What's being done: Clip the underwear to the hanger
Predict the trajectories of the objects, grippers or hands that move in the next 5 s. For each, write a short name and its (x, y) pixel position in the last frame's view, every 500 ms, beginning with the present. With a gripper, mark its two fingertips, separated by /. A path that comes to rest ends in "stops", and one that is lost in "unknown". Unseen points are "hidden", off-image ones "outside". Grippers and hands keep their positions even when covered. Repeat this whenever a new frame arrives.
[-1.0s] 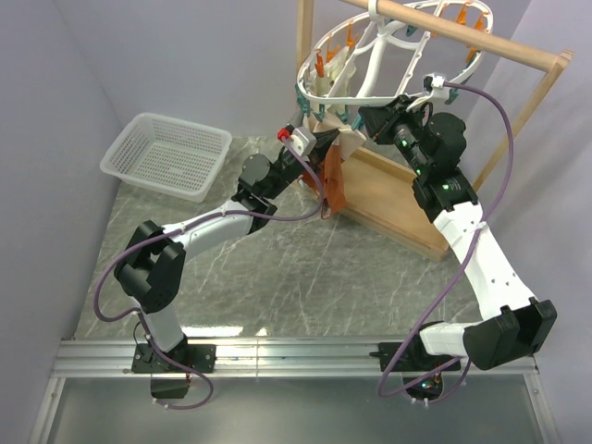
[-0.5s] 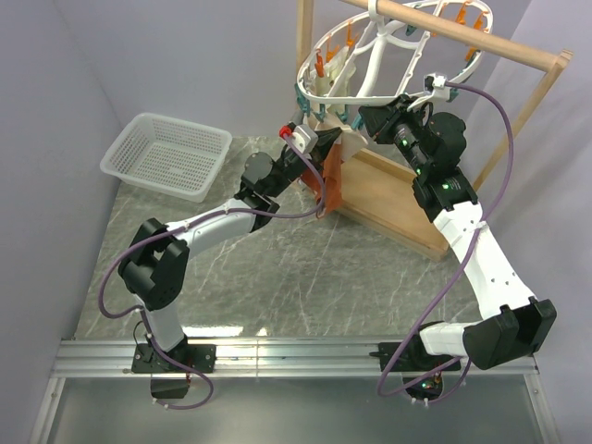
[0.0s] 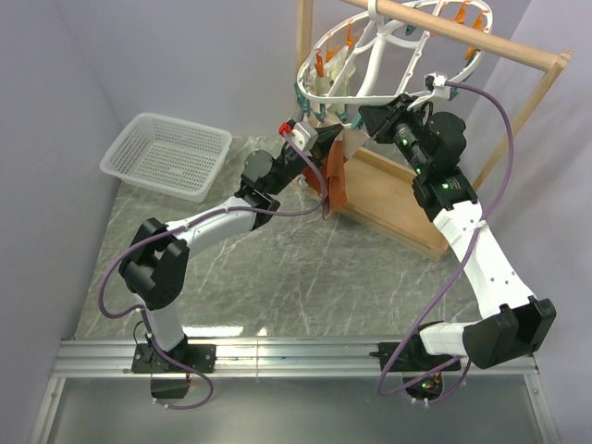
orange underwear with beige waistband: (333, 164) (334, 164) (335, 164) (337, 164) (337, 164) (336, 163) (336, 163) (336, 161) (336, 161) (336, 165) (343, 171)
robot's left gripper: (342, 126)/(342, 126) (345, 128)/(345, 128) (347, 126)/(347, 126) (350, 126)/(350, 126) (351, 126)/(351, 126) (351, 124)/(351, 124) (352, 124)/(352, 124) (351, 119)/(351, 119) (352, 118)/(352, 118) (351, 125)/(355, 129) (337, 143)/(355, 173)
robot's right gripper: (360, 108)/(363, 108) (360, 107)/(363, 108) (360, 107)/(362, 107) (360, 106)/(362, 107) (360, 105)/(362, 105) (360, 104)/(363, 105) (354, 104)/(360, 105) (353, 104)/(360, 105) (348, 106)/(359, 107) (339, 112)/(358, 114) (341, 130)/(364, 130)

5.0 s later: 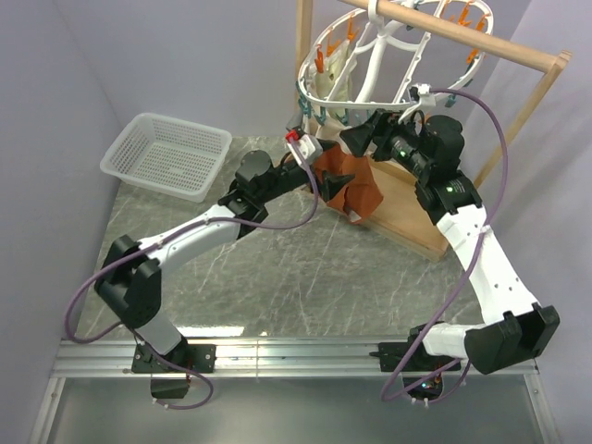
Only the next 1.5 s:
robot's left gripper: (335, 145)/(354, 175) (306, 163)/(328, 186) (226, 170)/(256, 177) (195, 201)/(226, 205)
robot's right gripper: (342, 131)/(366, 132) (358, 159)/(386, 157) (385, 197)/(416, 189) (388, 226)/(420, 220)

